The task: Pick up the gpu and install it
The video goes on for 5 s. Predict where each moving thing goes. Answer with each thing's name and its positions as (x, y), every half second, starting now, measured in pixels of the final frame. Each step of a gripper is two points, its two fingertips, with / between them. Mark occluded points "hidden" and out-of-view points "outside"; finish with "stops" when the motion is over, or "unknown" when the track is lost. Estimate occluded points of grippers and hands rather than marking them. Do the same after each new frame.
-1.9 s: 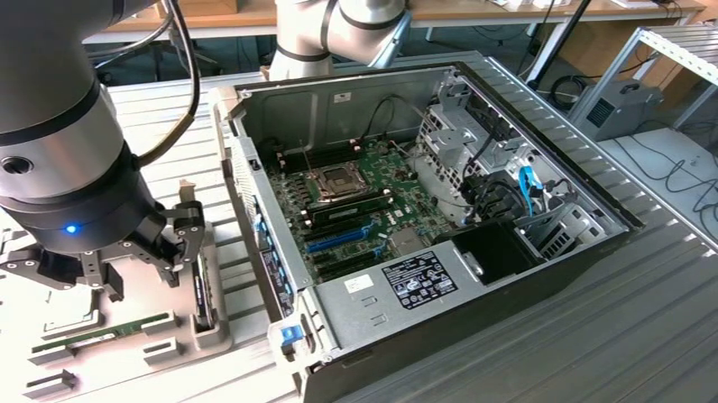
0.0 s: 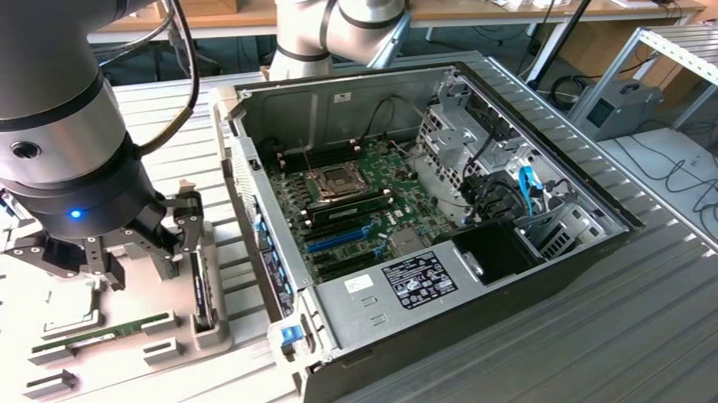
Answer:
gripper: (174, 271)/(126, 282) (173, 266)/(125, 277) (171, 259)/(125, 269) (170, 251)/(124, 261) (170, 250)/(125, 260) (176, 250)/(131, 260) (181, 251)/(136, 261) (185, 252)/(141, 261) (187, 252)/(143, 262) stops

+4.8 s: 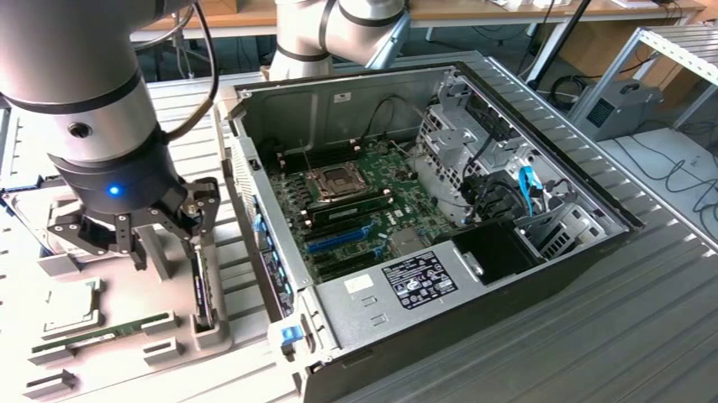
gripper: (190, 253)/(147, 263) (191, 254)/(148, 264) (192, 255)/(149, 265) (194, 257)/(151, 267) (194, 258)/(152, 268) (195, 260)/(153, 270) (204, 262)/(163, 272) (210, 263)/(170, 272) (213, 263)/(173, 273) stops

